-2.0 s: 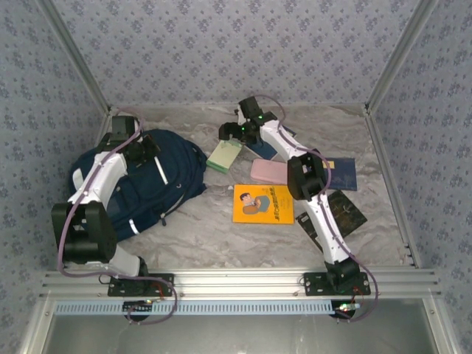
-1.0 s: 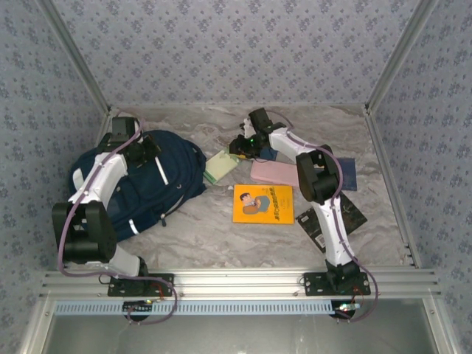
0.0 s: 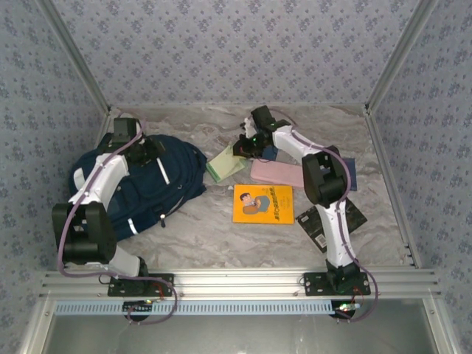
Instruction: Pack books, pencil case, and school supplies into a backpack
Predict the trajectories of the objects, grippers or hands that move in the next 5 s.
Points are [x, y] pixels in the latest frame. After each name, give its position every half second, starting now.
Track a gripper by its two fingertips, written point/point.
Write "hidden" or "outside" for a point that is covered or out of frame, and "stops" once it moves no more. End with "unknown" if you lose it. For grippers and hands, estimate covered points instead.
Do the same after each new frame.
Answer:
light green notebook: [226, 164] [238, 142] [238, 140] [237, 144] [236, 149] [234, 151] [228, 147] [226, 142] [226, 145] [227, 148] [241, 148]
left gripper: [163, 152]/[157, 143] [178, 142]/[173, 132] [202, 154]/[215, 137] [209, 160]/[220, 145] [214, 162]/[224, 150] [216, 156]/[222, 148] [212, 147]/[216, 141] [210, 139]/[213, 135] [209, 143]/[212, 139] [209, 145]/[212, 142] [192, 152]/[201, 140]
right gripper: [234, 152]/[239, 156] [247, 128]/[250, 132] [243, 125]/[246, 129] [239, 131]/[242, 135] [237, 136]/[240, 140] [239, 139]/[243, 145] [243, 141]/[250, 153] [242, 146]/[251, 159] [240, 138]/[250, 155] [237, 137]/[243, 146] [250, 142]/[253, 146]

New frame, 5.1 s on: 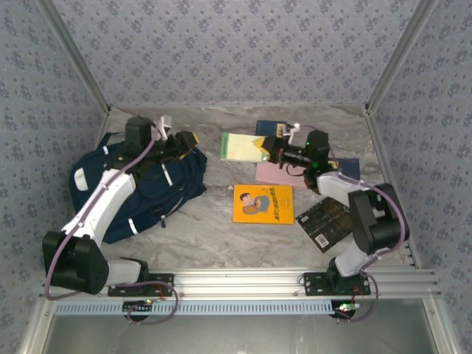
navy backpack: [136, 186] [136, 186] [139, 185] [142, 183] [148, 181] [174, 169] [193, 161] [202, 159] [201, 157] [195, 156] [192, 165]
light green notebook: [244, 148] [263, 167] [269, 169] [275, 171] [278, 173] [270, 171] [254, 163] [235, 153] hidden hidden hidden
left gripper: [187, 154]/[198, 139] [166, 153]/[169, 145] [168, 153]/[170, 147] [170, 153]/[172, 149] [173, 151]/[175, 148] [182, 136]/[183, 132] [188, 125]/[188, 121] [191, 122]/[191, 118] [188, 118]/[188, 115] [178, 115]/[178, 111] [183, 133]/[184, 126]
right gripper: [253, 142]/[256, 146] [270, 159]/[273, 163] [277, 162]/[279, 166] [284, 166]/[286, 169] [288, 168]/[290, 171] [278, 163]/[280, 167] [258, 154]/[261, 158] [230, 148]/[232, 153] [219, 148]/[221, 155] [214, 139]/[216, 151] [236, 158]/[240, 168]

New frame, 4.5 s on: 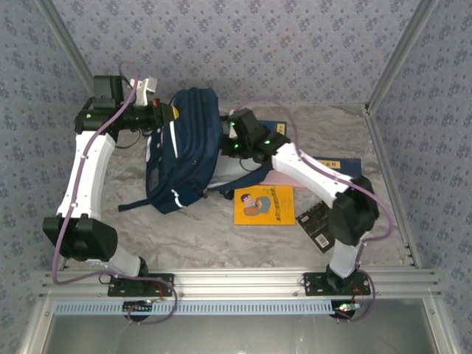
navy backpack: [195, 156] [191, 166] [187, 175] [185, 179] stops
yellow picture book: [264, 205] [264, 205] [264, 205] [261, 207] [255, 211] [249, 216] [245, 220] [245, 223] [244, 224] [242, 223] [240, 222]
left gripper: [178, 115]/[178, 111] [184, 134]/[185, 127] [189, 153]/[191, 143] [197, 174]/[199, 163] [208, 200]/[211, 191] [220, 226]/[222, 219] [225, 238]/[228, 231] stops
right gripper: [214, 139]/[216, 151] [237, 160]/[241, 169] [261, 181]/[266, 188] [267, 192]/[274, 198] [259, 197]/[265, 202] [250, 201]/[256, 206] [250, 205]/[255, 210] [258, 210]/[261, 215] stops

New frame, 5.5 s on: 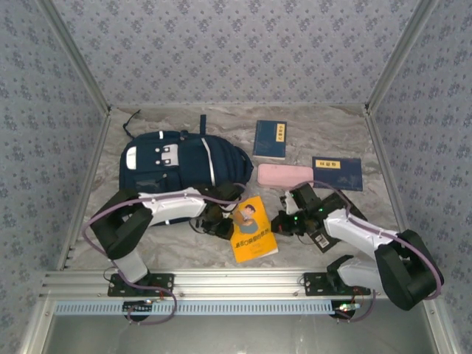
yellow picture book: [252, 229] [258, 231] [260, 230] [262, 228] [263, 222] [262, 206] [254, 191] [251, 185] [246, 177] [238, 155] [234, 143]
left gripper: [231, 236]/[233, 230] [237, 232]/[239, 227] [241, 229]/[243, 224] [242, 229]/[244, 224] [241, 226]/[244, 220] [239, 199]/[241, 190] [237, 184]/[242, 179] [237, 177]/[242, 173] [232, 169]/[235, 166] [224, 151]/[226, 147] [220, 140]/[221, 136]
right gripper: [271, 223]/[276, 232] [270, 229]/[280, 239] [267, 225]/[279, 236] [263, 224]/[275, 233] [262, 219]/[269, 224] [265, 206]/[269, 211] [259, 193]/[263, 197] [256, 188]/[263, 194] [255, 181]/[274, 195] [252, 168]/[270, 190] [250, 152]/[260, 177]

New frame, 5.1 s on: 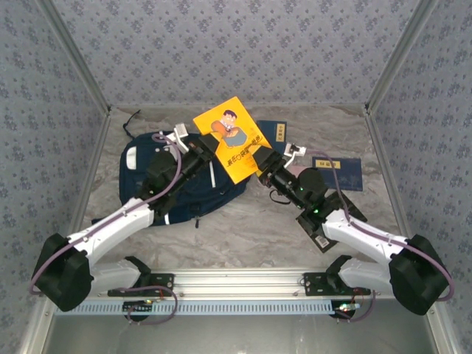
navy backpack: [183, 178] [183, 178] [183, 178] [183, 178] [183, 178] [183, 178] [184, 178] [184, 178] [189, 176] [195, 177] [202, 178]
yellow picture book: [234, 140] [232, 140] [233, 142] [233, 141] [250, 144] [276, 157] [290, 173] [290, 179] [294, 175] [273, 184] [252, 193]
left gripper: [220, 138]/[221, 133] [217, 138]/[218, 133] [223, 140]/[224, 136] [229, 144]/[231, 140] [223, 146]/[221, 140] [218, 151]/[212, 143] [220, 155]/[215, 146] [216, 158]/[215, 151] [208, 145]/[208, 141] [206, 146]/[206, 141] [203, 146]/[203, 142]
right gripper: [249, 148]/[258, 174] [252, 147]/[255, 153] [252, 147]/[255, 152] [253, 145]/[256, 150] [266, 148]/[269, 152] [289, 161]/[292, 164] [302, 175]/[305, 178] [302, 179]/[305, 183] [305, 174]/[308, 178] [287, 181]/[289, 185] [267, 188]/[270, 192]

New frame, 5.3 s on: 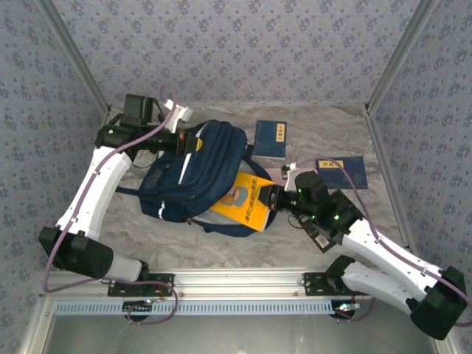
navy backpack: [206, 179] [207, 177] [208, 176] [207, 176] [205, 174] [190, 171] [168, 176] [164, 177] stops
yellow picture book: [239, 199] [229, 178] [215, 169] hidden hidden hidden hidden hidden hidden hidden hidden
left gripper: [201, 146]/[202, 142] [201, 144]/[201, 141] [201, 144]/[202, 140] [201, 143]/[202, 139] [196, 142]/[197, 138] [182, 145]/[182, 141] [182, 156]/[183, 147] [215, 141]/[217, 131] [254, 156]/[257, 148] [275, 169]/[278, 163] [281, 173]/[284, 167]
right gripper: [256, 192]/[258, 196] [246, 172]/[249, 177] [230, 166]/[233, 170] [224, 164]/[226, 170] [221, 164]/[223, 174] [239, 163]/[243, 176] [274, 178]/[276, 190] [294, 177]/[300, 189] [300, 172]/[310, 187] [300, 171]/[311, 189] [298, 172]/[309, 191]

